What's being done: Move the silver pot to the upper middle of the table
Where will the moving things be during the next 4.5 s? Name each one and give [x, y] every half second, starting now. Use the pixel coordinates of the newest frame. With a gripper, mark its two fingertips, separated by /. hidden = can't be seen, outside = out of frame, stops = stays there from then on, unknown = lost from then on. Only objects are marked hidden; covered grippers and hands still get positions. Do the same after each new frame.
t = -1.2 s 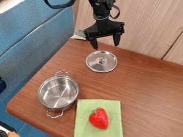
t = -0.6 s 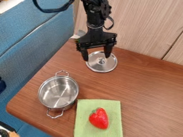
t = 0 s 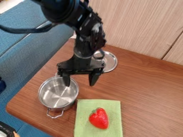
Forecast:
silver pot: [58, 94] [58, 94] [57, 94] [58, 89] [74, 76] [113, 62] [135, 67] [138, 67] stops
black robot gripper: [67, 86]/[91, 86] [62, 94]/[83, 94] [69, 95]/[79, 96] [73, 90]/[78, 90] [91, 77]/[95, 77] [130, 65]/[134, 65] [149, 71]/[153, 72] [147, 74]/[154, 76] [144, 69]/[159, 72] [142, 64]/[164, 67]

